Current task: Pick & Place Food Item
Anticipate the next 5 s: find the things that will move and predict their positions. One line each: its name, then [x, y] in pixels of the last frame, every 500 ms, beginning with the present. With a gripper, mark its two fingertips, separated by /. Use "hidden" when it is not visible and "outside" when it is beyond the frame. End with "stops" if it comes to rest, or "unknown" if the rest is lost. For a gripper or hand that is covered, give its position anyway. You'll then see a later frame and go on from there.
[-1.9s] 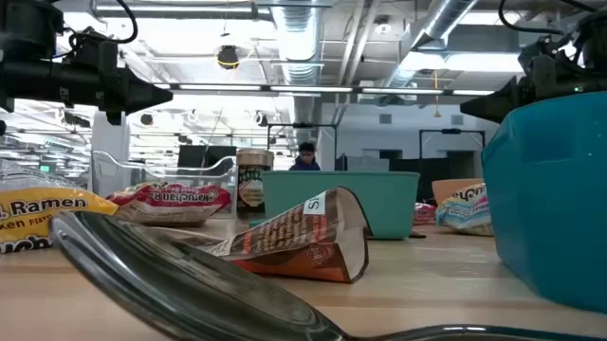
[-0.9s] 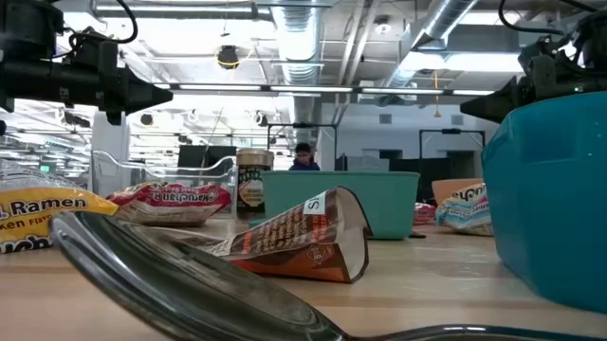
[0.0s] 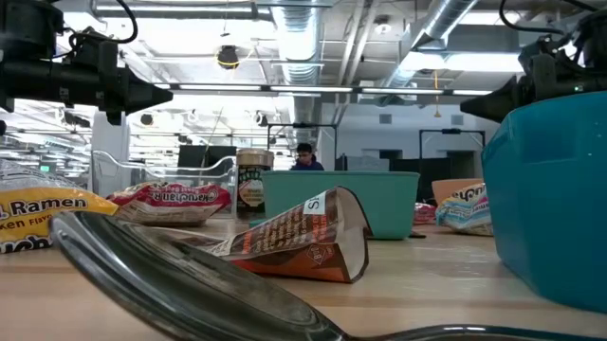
robot's left gripper: [173, 99]/[173, 98] [167, 51]/[167, 50] [161, 35]/[161, 34] [164, 35]/[164, 34] [169, 32]/[168, 31] [176, 44]/[176, 43] stops
robot's right gripper: [459, 108]/[459, 108] [460, 87]/[460, 87] [472, 36]/[472, 36] [492, 45]/[492, 45] [512, 104]/[512, 104] [502, 125]/[502, 125] [482, 105]/[482, 105] [461, 119]/[461, 119] [455, 138]/[455, 138] [458, 169]/[460, 170] [454, 188]/[455, 188]

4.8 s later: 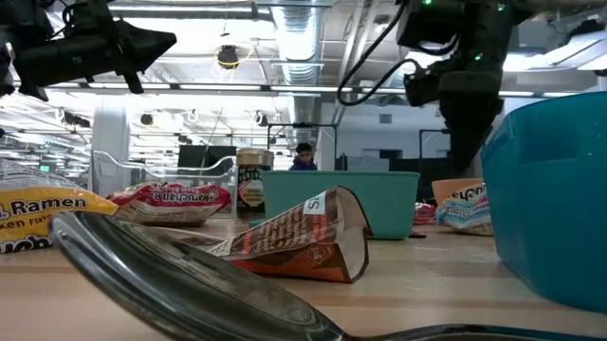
light blue ramen packet: [469, 209] [469, 209] [469, 210] [469, 211] [464, 205] [444, 168] [423, 132] [395, 110] [369, 85] [352, 80] [336, 75]
robot's left gripper: [178, 41]/[178, 40] [179, 43]/[179, 42] [179, 44]/[179, 43] [179, 44]/[179, 43] [179, 44]/[179, 43] [179, 44]/[179, 43] [179, 43]/[179, 43] [180, 38]/[179, 37] [182, 42]/[182, 41] [194, 58]/[194, 57] [222, 53]/[222, 53]
robot's right gripper: [453, 175]/[455, 177] [455, 202]/[456, 201] [461, 203]/[461, 201] [461, 202]/[461, 202] [450, 198]/[450, 198] [427, 146]/[427, 146] [401, 96]/[401, 96] [381, 81]/[381, 81] [355, 60]/[355, 60] [341, 37]/[341, 37] [321, 42]/[321, 42]

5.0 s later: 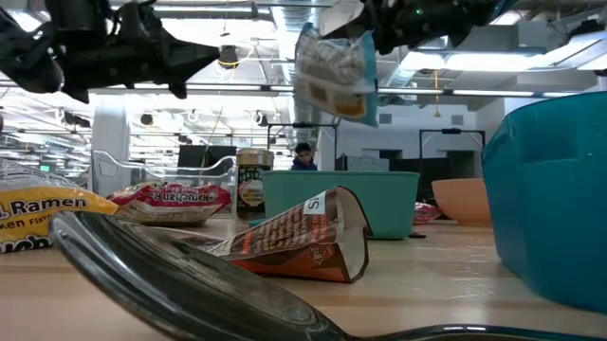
light blue ramen packet: [336, 75] [334, 65] [332, 55] [331, 49] [332, 45] [332, 39] [333, 38] [335, 37] [338, 36] [340, 36] [342, 40]
robot's left gripper: [222, 53]/[222, 53] [252, 58]/[252, 57] [269, 70]/[269, 69] [271, 71]/[266, 65] [274, 67]/[268, 59] [278, 62]/[272, 54] [280, 68]/[275, 61] [282, 59]/[276, 52] [283, 58]/[277, 50] [303, 73]/[299, 66] [303, 71]/[297, 63]
robot's right gripper: [321, 42]/[321, 42] [318, 23]/[318, 23] [319, 10]/[319, 10] [319, 11]/[319, 11] [320, 8]/[320, 8] outside outside outside outside [321, 0]/[321, 0] [322, 4]/[322, 4]

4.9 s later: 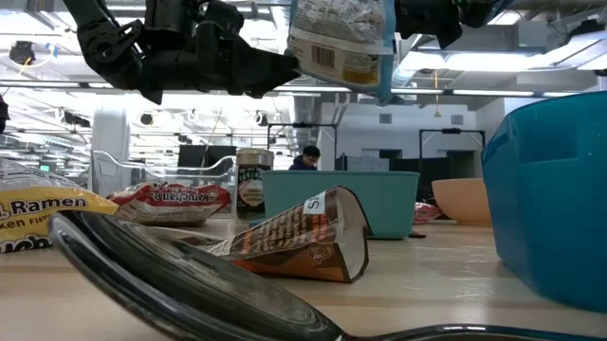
light blue ramen packet: [342, 38] [341, 46] [343, 51] [344, 53] [340, 64] [316, 103] [312, 97] [274, 84] [236, 72] [190, 95] [167, 104]
robot's left gripper: [303, 71]/[297, 64] [302, 70]/[298, 64] [300, 71]/[299, 69] [300, 71]/[299, 70] [300, 72]/[300, 70] [302, 75]/[301, 74] [301, 71]/[302, 69] [268, 38]/[270, 36] [222, 49]/[224, 48] [181, 69]/[183, 70] [161, 72]/[163, 73]
robot's right gripper: [322, 2]/[322, 2] [323, 9]/[323, 9] [323, 17]/[323, 17] [323, 18]/[322, 19] [329, 19]/[323, 34] [346, 21]/[339, 37] [360, 46]/[358, 56] [362, 58]/[364, 65] [363, 62]/[366, 68] [364, 63]/[367, 69] [370, 73]/[373, 78]

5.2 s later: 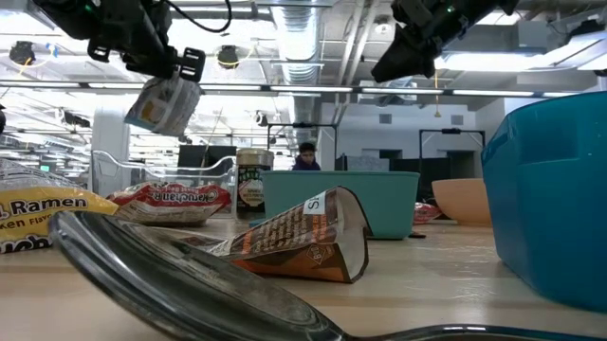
light blue ramen packet: [164, 104] [212, 117] [224, 133] [229, 141] [226, 151] [226, 159] [225, 164] [225, 170] [223, 174] stops
robot's left gripper: [161, 73]/[164, 74] [208, 86]/[209, 87] [219, 104]/[219, 105] [225, 111]/[225, 112] [221, 122]/[221, 124] [220, 125]/[219, 127] [230, 130]/[229, 132] [231, 133]/[229, 137] [231, 131]/[227, 141] [238, 112]/[234, 131] [240, 102]/[238, 123]

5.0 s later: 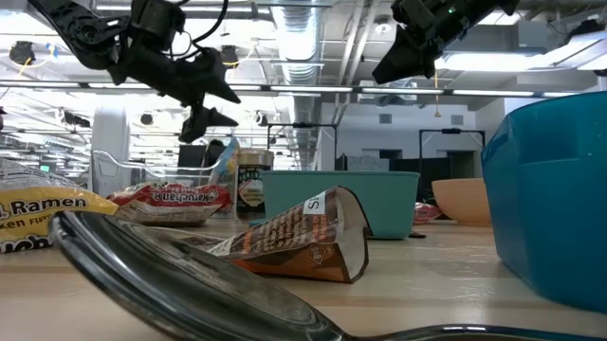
robot's left gripper: [240, 102]/[238, 123] [238, 95]/[245, 106] [245, 86]/[254, 81] [257, 68]/[262, 60] stops
robot's right gripper: [373, 77]/[375, 82] [373, 77]/[376, 82] [374, 78]/[376, 83] [381, 87]/[384, 92] [386, 91]/[390, 97] [394, 121]/[398, 124] [401, 138]/[404, 138] [404, 193]/[404, 189] [410, 210]/[409, 203] [411, 213]/[409, 201] [416, 214]/[413, 203]

